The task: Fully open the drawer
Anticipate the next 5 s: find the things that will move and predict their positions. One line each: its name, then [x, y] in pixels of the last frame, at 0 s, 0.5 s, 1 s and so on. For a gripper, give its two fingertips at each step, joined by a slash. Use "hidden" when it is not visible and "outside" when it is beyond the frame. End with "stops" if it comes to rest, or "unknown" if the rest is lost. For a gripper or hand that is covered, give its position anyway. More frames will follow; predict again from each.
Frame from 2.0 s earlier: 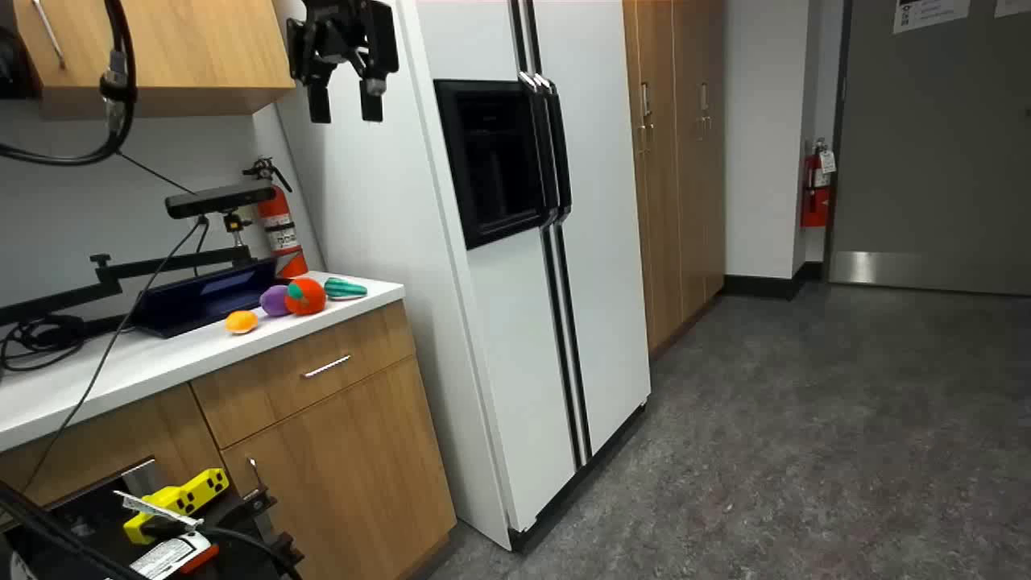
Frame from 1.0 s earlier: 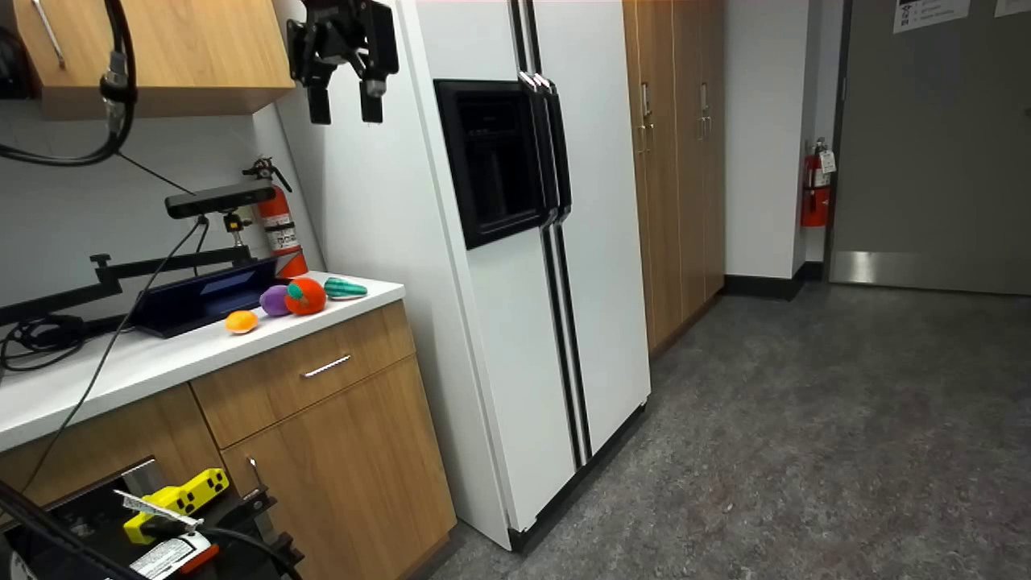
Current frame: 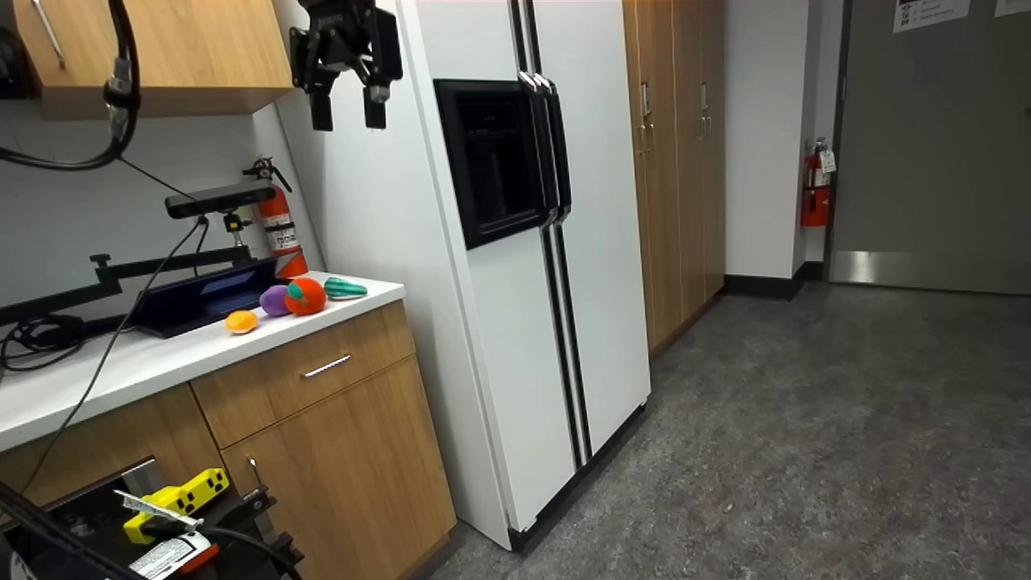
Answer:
gripper: [375, 128]/[328, 131] [380, 127]/[333, 131] [398, 130]/[348, 135] [396, 134]/[345, 138] [424, 179]/[375, 180] [379, 252]/[329, 248] [370, 257]/[320, 254] [397, 286]/[350, 281] [387, 317]/[343, 307] [384, 319]/[341, 309] [391, 350]/[350, 336]

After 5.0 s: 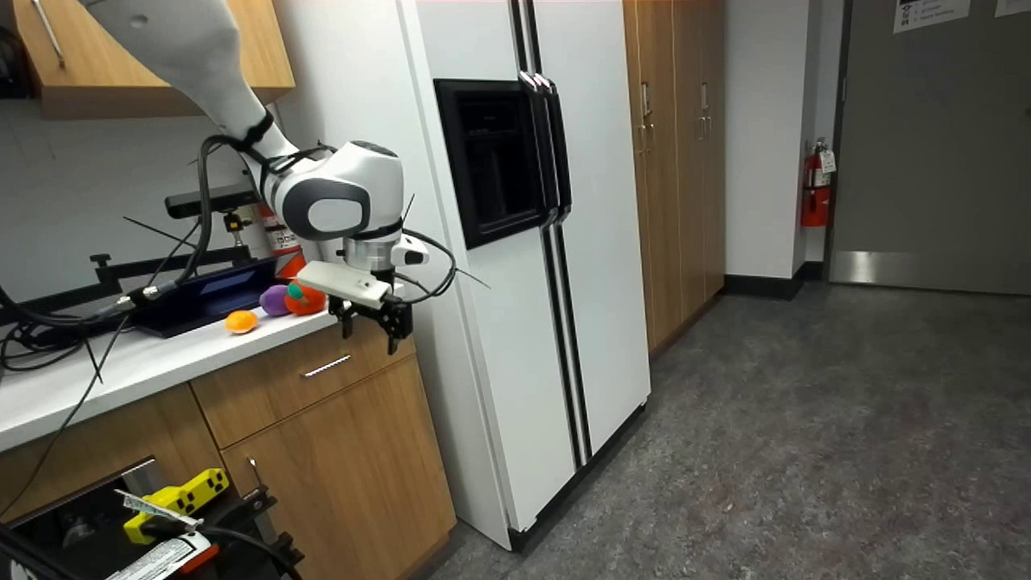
gripper: [391, 350]/[350, 336] [353, 367]/[314, 351] [349, 370]/[311, 354] [354, 373]/[317, 355] [340, 383]/[302, 367] [377, 370]/[338, 358] [379, 367]/[341, 353] [358, 375]/[321, 358] [353, 385]/[316, 368] [372, 381]/[334, 367] [392, 380]/[353, 369]

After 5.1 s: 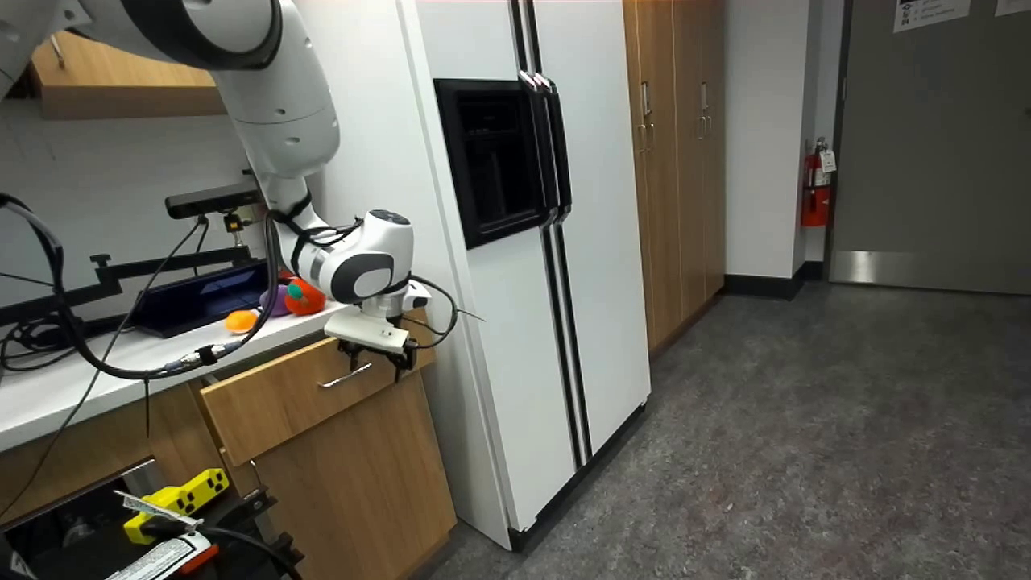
wooden drawer with metal handle: [317, 380] [322, 383] [322, 383] [322, 383] [322, 383] [322, 383] [331, 390] [341, 398] [351, 406] stops
gripper: [396, 379]/[356, 369] [405, 359]/[363, 352] [374, 311]/[336, 307] [348, 312]/[335, 311] [339, 327]/[338, 327] [335, 342]/[335, 342] [340, 347]/[340, 347] [359, 363]/[359, 363] [363, 374]/[362, 374] [369, 375]/[369, 375] [363, 312]/[363, 312]

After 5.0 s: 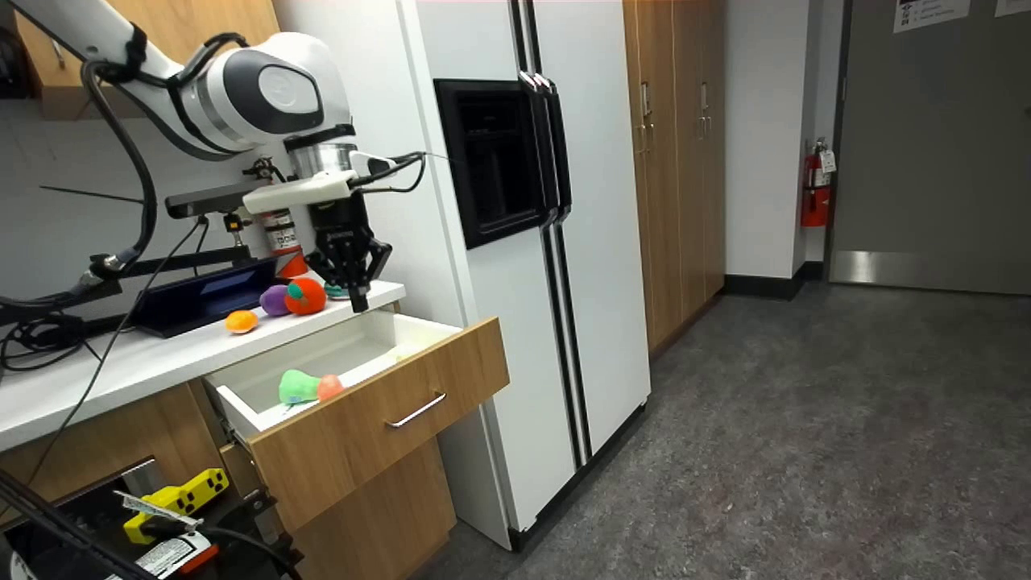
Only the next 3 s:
gripper: [363, 312]/[363, 312] [330, 271]/[330, 271] [338, 255]/[311, 257] [346, 239]/[298, 242] stops

